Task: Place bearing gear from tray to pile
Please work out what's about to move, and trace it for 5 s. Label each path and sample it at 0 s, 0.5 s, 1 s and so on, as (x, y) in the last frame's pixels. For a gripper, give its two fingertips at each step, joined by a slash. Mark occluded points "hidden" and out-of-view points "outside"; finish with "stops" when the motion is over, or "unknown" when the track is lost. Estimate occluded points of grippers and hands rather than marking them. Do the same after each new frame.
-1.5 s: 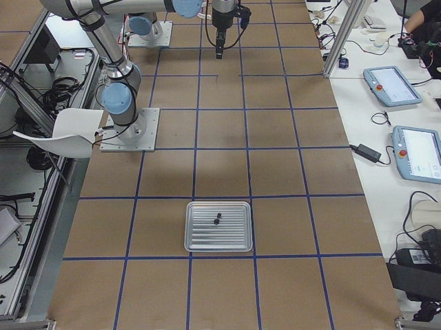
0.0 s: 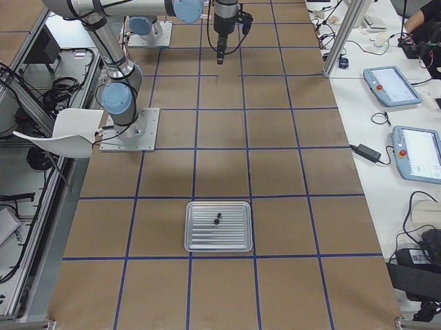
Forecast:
small black bearing gear: (219, 215) (219, 215) (219, 215) (219, 215) (219, 215) (219, 215) (219, 215) (219, 215) (224, 197) (232, 171) (239, 144)
robot's right gripper: (225, 60)/(222, 74) (228, 99)/(227, 117) (232, 150)/(238, 170) (227, 186)/(237, 205) (221, 199)/(233, 218) (220, 203)/(232, 221) (220, 207)/(231, 223) (220, 212)/(226, 222) (219, 217)/(220, 220) (225, 203)/(227, 206) (243, 149)/(244, 151)

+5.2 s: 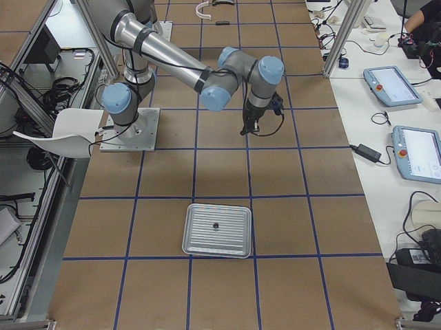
small black bearing gear: (243, 133) (237, 110) (232, 86) (228, 67) (227, 70) (226, 73) stops
robot's left gripper: outside outside outside outside outside outside outside (242, 23)/(244, 31) (236, 50)/(237, 60) (230, 63)/(232, 72) (227, 65)/(230, 75)
robot's right gripper: (246, 124)/(247, 126) (243, 83)/(243, 85) (237, 68)/(236, 70) (229, 65)/(229, 67) (227, 67)/(227, 69) (239, 63)/(236, 75) (252, 87)/(252, 101) (243, 133)/(245, 150) (235, 178)/(237, 199) (224, 209)/(224, 230) (217, 214)/(217, 234)

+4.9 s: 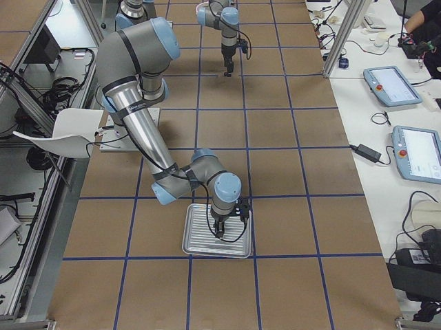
small black bearing gear: (225, 74) (227, 72) (229, 71) (230, 60) (231, 37) (232, 13) (231, 10) (228, 14) hidden hidden hidden
small black bearing gear: (216, 225) (216, 226) (216, 227) (222, 210) (235, 171) (247, 133) (249, 116) (235, 72) (230, 72) stops
robot's left gripper: (227, 65)/(230, 75) (227, 68)/(229, 76) (228, 72)/(228, 75) (234, 60)/(234, 62) (239, 27)/(239, 29) (234, 12)/(234, 14) (231, 9)/(231, 11) (230, 10)/(229, 12) (233, 3)/(232, 9) outside/(240, 7) (246, 9)/(246, 17)
robot's right gripper: (218, 213)/(218, 233) (216, 215)/(216, 233) (216, 222)/(216, 227) (218, 218)/(218, 224) (233, 185)/(232, 190) (249, 132)/(248, 137) (248, 88)/(246, 92) (237, 69)/(236, 72) (230, 70)/(229, 73) (239, 65)/(234, 75) (246, 66)/(241, 80)

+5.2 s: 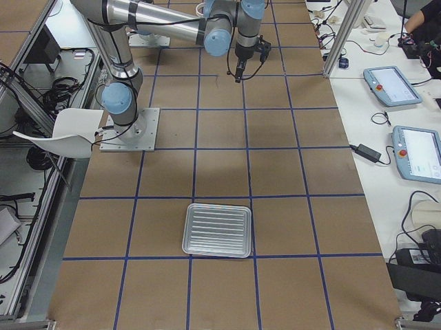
robot's left gripper: (246, 18)/(247, 26) (239, 43)/(241, 52) (233, 62)/(236, 71) (229, 67)/(233, 76) (230, 68)/(233, 75) (230, 71)/(231, 74) (233, 61)/(234, 64) (239, 26)/(239, 29) (233, 8)/(233, 10) (233, 8)/(233, 9) (230, 14)/(230, 15)
robot's right gripper: (242, 67)/(238, 81) (235, 53)/(234, 67) (232, 40)/(232, 54) (229, 42)/(229, 56) stops

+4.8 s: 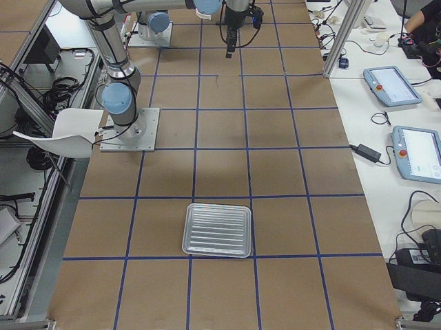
robot's left gripper: (232, 12)/(232, 13) (230, 14)/(230, 15) (229, 14)/(229, 15) (228, 13)/(228, 15) (231, 6)/(231, 13) outside/(241, 7) outside outside stops

